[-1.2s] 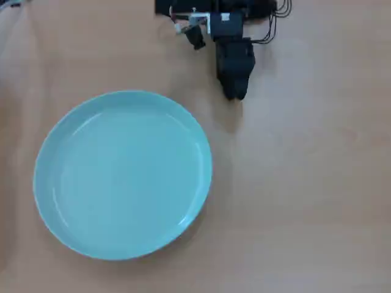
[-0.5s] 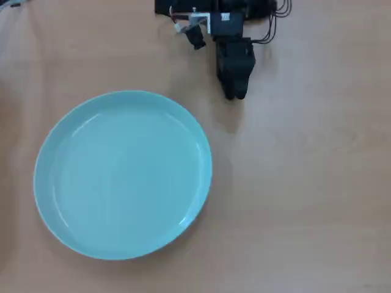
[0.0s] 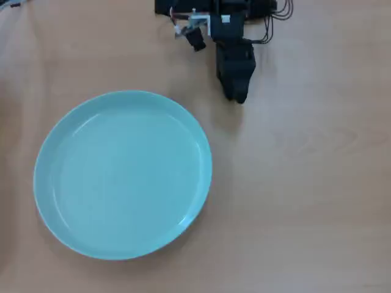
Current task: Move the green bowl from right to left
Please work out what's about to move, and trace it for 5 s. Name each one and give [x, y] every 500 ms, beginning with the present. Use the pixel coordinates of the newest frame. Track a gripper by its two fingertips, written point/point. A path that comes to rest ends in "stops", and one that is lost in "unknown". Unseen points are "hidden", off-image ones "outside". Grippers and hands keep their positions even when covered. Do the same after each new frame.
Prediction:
black robot gripper: [241, 102]/[230, 99] [251, 88]/[235, 75] [256, 73]/[237, 55] [229, 68]/[227, 50] [185, 82]/[206, 62] [169, 101]/[187, 83] [163, 112]/[179, 94] [163, 118]/[178, 100] [164, 127]/[178, 106] [166, 125]/[178, 108] [170, 121]/[179, 110]

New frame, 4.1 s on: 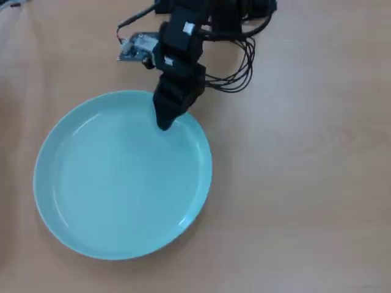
light green shallow bowl: [123, 175] [123, 176] [124, 176] [139, 182] [220, 202] [320, 190] [358, 171] [381, 159] stops
black robot gripper: [164, 129]/[178, 107] [167, 125]/[178, 109] [170, 121]/[179, 110] [182, 120]/[188, 113] [233, 127]/[234, 119] [292, 118]/[289, 111] [317, 105]/[313, 99] [332, 98]/[327, 92] [333, 99]/[322, 87] [329, 97]/[311, 80] [318, 87]/[294, 73]

